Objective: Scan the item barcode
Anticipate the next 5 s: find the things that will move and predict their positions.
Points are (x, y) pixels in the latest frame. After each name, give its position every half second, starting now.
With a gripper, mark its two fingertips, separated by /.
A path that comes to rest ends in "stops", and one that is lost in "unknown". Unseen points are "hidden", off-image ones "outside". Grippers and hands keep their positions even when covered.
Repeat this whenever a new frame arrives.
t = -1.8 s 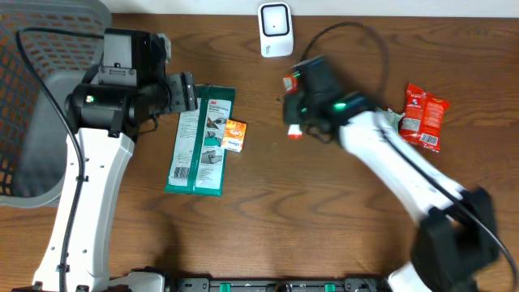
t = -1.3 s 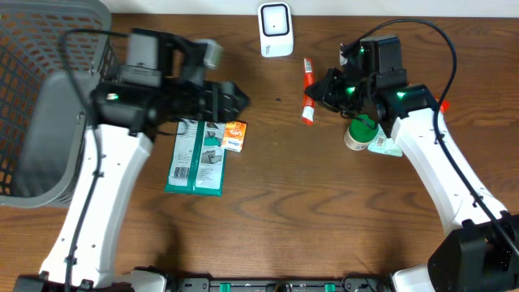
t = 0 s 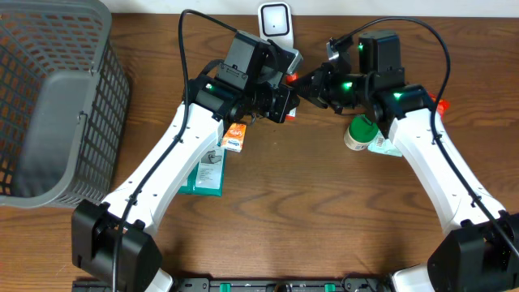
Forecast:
red stick sachet: (292, 89) (292, 99) (291, 110) (295, 110) (298, 109) hidden (318, 109) (313, 100) (304, 90) stops
robot's left gripper: (294, 99)/(296, 100) (283, 110)/(285, 111) (286, 129)/(287, 130) (299, 134)/(300, 135) (296, 136)/(297, 137) (253, 88)/(255, 90) (304, 128)/(305, 130) (311, 124)/(312, 126) (304, 114)/(304, 116) stops
robot's right gripper: (290, 86)/(290, 86) (289, 82)/(304, 87) (305, 77)/(315, 80) (303, 86)/(303, 86) (308, 75)/(307, 70) (385, 65)/(395, 76) (349, 97)/(353, 97) (322, 110)/(318, 99) (318, 89)/(313, 73) (302, 83)/(302, 83) (302, 82)/(302, 82)

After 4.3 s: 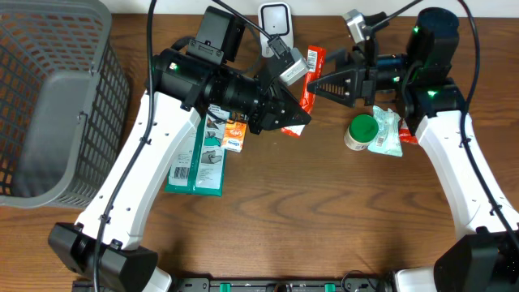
red stick sachet: (307, 91) (305, 91) (304, 92) (284, 88) hidden hidden hidden hidden hidden (412, 112) (416, 150)
robot's left gripper: (307, 116)/(308, 118) (305, 115)/(309, 122) (300, 115)/(301, 117) (254, 113)/(255, 114) (238, 67)/(239, 69) (230, 13)/(231, 14) (238, 33)/(238, 35) (234, 19)/(234, 20) (296, 80)/(298, 81) (405, 106)/(407, 107) (402, 119)/(428, 130)
robot's right gripper: (308, 88)/(302, 76) (302, 82)/(302, 82) (306, 80)/(305, 78) (343, 67)/(342, 60) (342, 79)/(351, 84) (353, 93)/(380, 105) (363, 94)/(395, 107) (363, 94)/(395, 107) (361, 93)/(392, 106) (472, 108)/(494, 141) (474, 112)/(498, 145)

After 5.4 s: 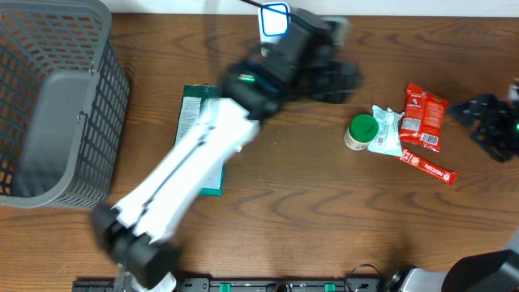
small orange tissue pack: (234, 135) (234, 135) (234, 135) (233, 135) (233, 136) (233, 136) (233, 136) (259, 118) (279, 105) (282, 104) (277, 104)
robot's left gripper: (321, 77)/(349, 81) (157, 102)/(188, 98) (178, 119)/(188, 117) (175, 123)/(185, 121) (175, 123)/(185, 121) (175, 123)/(185, 121) (175, 123)/(185, 121) (180, 117)/(191, 115) (192, 100)/(201, 97) (165, 103)/(190, 95) (156, 104)/(187, 95)
robot's right gripper: (445, 107)/(467, 129) (287, 120)/(322, 114) (243, 134)/(259, 131) (230, 130)/(242, 130) (236, 133)/(247, 135) (236, 133)/(246, 136) (239, 134)/(239, 134) (267, 102)/(267, 102) (283, 105)/(283, 105) (287, 100)/(287, 100) (279, 99)/(279, 99)

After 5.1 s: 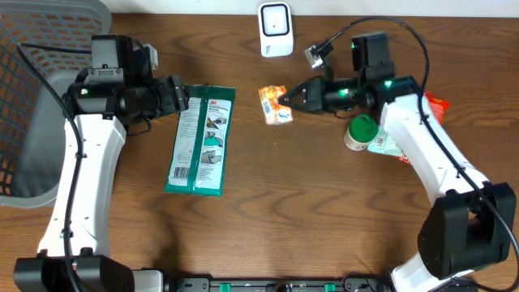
small orange tissue pack: (276, 105) hidden (271, 8) (272, 11) (275, 15) (305, 34) (354, 61) (402, 89) (408, 121) (402, 155) (397, 188)
robot's left gripper: (156, 104)/(187, 95) (156, 104)/(187, 95) (156, 104)/(187, 95) (156, 104)/(187, 95) (156, 104)/(187, 95) (156, 104)/(187, 95) (156, 104)/(187, 95) (156, 104)/(187, 95) (156, 104)/(187, 95) (156, 109)/(187, 100) (165, 127)/(174, 124)
robot's right gripper: (281, 100)/(281, 100) (309, 14)/(309, 14) outside (275, 12)/(275, 12) (277, 29)/(277, 29) (280, 11)/(280, 11) (288, 4)/(288, 4) (401, 64)/(401, 64) (421, 124)/(440, 129) (383, 100)/(408, 109) (283, 117)/(304, 115)

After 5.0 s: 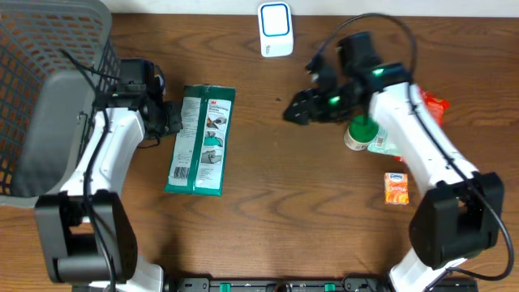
green and white 3M package: (200, 140) (200, 140) (230, 142) (250, 144) (256, 144) (259, 146) (263, 146) (265, 124) (268, 85) (274, 47) (277, 42)
robot's left gripper: (165, 127)/(174, 124) (172, 141)/(181, 138) (204, 142)/(211, 141) (223, 148)/(231, 147) (229, 149)/(237, 148) (237, 148)/(245, 147) (241, 150)/(251, 150) (192, 127)/(214, 122) (150, 122)/(176, 115) (111, 97)/(150, 87) (111, 97)/(150, 86)
robot's right gripper: (283, 117)/(304, 115) (256, 139)/(280, 135) (265, 139)/(287, 138) (270, 152)/(289, 150) (268, 145)/(286, 142) (252, 154)/(264, 153) (257, 157)/(257, 157) (258, 134)/(259, 134) (266, 110)/(267, 110) (266, 59)/(266, 58) (271, 27)/(272, 26)

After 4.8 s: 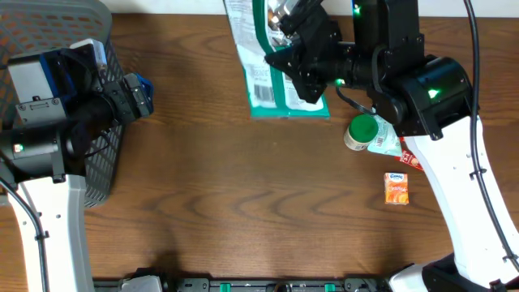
green and white 3M package: (277, 42) hidden hidden hidden (237, 29) (339, 61) (421, 91) (426, 112) (432, 120) stops
robot's right gripper: (269, 57)/(270, 56) (261, 4)/(261, 3) outside (244, 18)/(244, 18) (247, 33)/(247, 33) (322, 17)/(322, 17) (416, 105)/(416, 105) (401, 114)/(440, 114) (405, 100)/(446, 103) (405, 100)/(446, 103) (417, 94)/(479, 84)

